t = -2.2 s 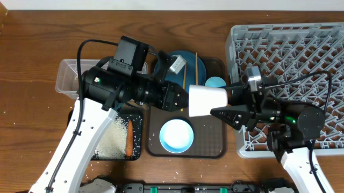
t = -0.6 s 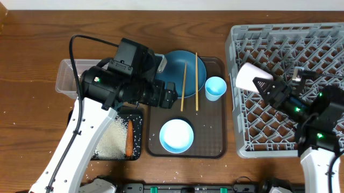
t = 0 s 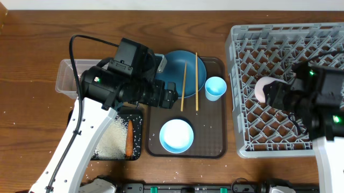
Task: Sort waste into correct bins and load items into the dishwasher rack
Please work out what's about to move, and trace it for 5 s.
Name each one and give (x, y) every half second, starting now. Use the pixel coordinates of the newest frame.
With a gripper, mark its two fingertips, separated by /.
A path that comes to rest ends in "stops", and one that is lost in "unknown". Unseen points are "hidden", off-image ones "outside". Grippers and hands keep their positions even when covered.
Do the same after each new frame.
pale pink cup: (270, 90) (259, 98) (254, 100) (253, 100) (254, 99) (254, 99) (253, 100) stops
robot's right gripper: (265, 88)/(281, 92) (255, 94)/(269, 98) (248, 97)/(272, 102) (250, 100)/(271, 105) (266, 94)/(266, 94) (263, 94)/(263, 94) (258, 95)/(258, 95) (256, 95)/(256, 95) (259, 91)/(261, 92) (246, 97)/(271, 102) (246, 97)/(271, 102)

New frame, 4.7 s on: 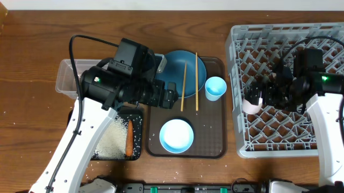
light blue cup: (216, 88) (216, 88) (216, 88) (216, 88) (216, 88) (216, 88) (216, 89) (217, 90) (208, 80) (201, 76) (197, 80)
robot's left gripper: (150, 92)/(177, 97) (157, 82)/(183, 87) (175, 77)/(202, 80) (200, 85)/(212, 85) (206, 82)/(217, 82) (204, 86)/(213, 86) (205, 88)/(211, 88) (207, 88)/(208, 88) (204, 74)/(205, 74) (183, 77)/(183, 76) (184, 77)/(185, 77)

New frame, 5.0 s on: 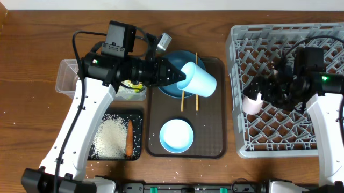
light blue cup: (197, 80) (192, 76) (197, 80) (199, 82) (199, 83) (197, 83) (195, 84) (194, 85) (193, 85) (213, 83) (242, 95)
robot's left gripper: (184, 77)/(185, 77) (180, 74)/(180, 74) (187, 78)/(187, 78) (188, 79)/(188, 79) (187, 81)/(188, 81) (186, 84)/(186, 84) (184, 86)/(184, 86) (183, 90)/(185, 90) (170, 86)/(176, 86) (153, 86)/(165, 85) (143, 87)/(165, 85)
robot's right gripper: (244, 92)/(267, 100) (227, 89)/(232, 85) (214, 104)/(210, 85) (206, 102)/(202, 84) (206, 101)/(202, 83) (205, 98)/(203, 84) (204, 93)/(201, 79) (203, 92)/(201, 79) (203, 90)/(202, 78) (211, 85)/(220, 81) (248, 94)/(264, 94)

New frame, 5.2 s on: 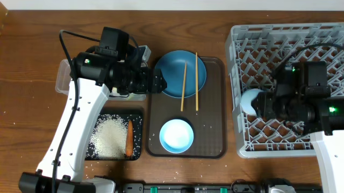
light blue cup: (255, 102) (260, 118) (262, 127) (261, 131) (261, 137) (259, 138) stops
robot's right gripper: (255, 105)/(271, 105) (262, 120)/(279, 122) (259, 124)/(275, 126) (258, 128)/(275, 132) (259, 131)/(275, 135) (255, 130)/(277, 136) (254, 130)/(278, 136) (251, 123)/(272, 129) (228, 92)/(237, 94) (201, 85)/(209, 86) (196, 67)/(204, 68)

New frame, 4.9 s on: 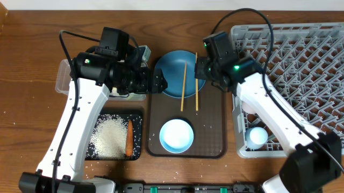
wooden chopstick: (197, 81) (197, 81) (197, 81) (197, 81) (196, 81) (196, 75) (242, 70) (275, 70) (289, 69) (288, 69) (283, 72)
robot's right gripper: (197, 67)/(205, 68) (193, 71)/(201, 71) (191, 77)/(198, 77) (194, 78)/(197, 78) (195, 78)/(196, 78) (195, 70)/(195, 70) (242, 66)/(242, 66) (281, 65)/(281, 65) (290, 62)/(290, 62) (286, 62)/(286, 62) (281, 66)/(282, 66)

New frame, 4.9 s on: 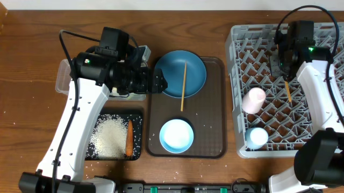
wooden chopstick: (283, 72) (283, 73) (282, 74) (281, 74) (276, 79) (264, 87) (264, 87) hidden (264, 87) stops
robot's right gripper: (282, 66)/(282, 66) (281, 66)/(282, 66) (280, 66)/(280, 66) (279, 67)/(279, 67) (275, 69)/(280, 69) (273, 70)/(283, 69) (266, 69)/(274, 69) (212, 52)/(233, 54) (175, 67)/(190, 68) (172, 77)/(184, 79) (177, 81)/(186, 83)

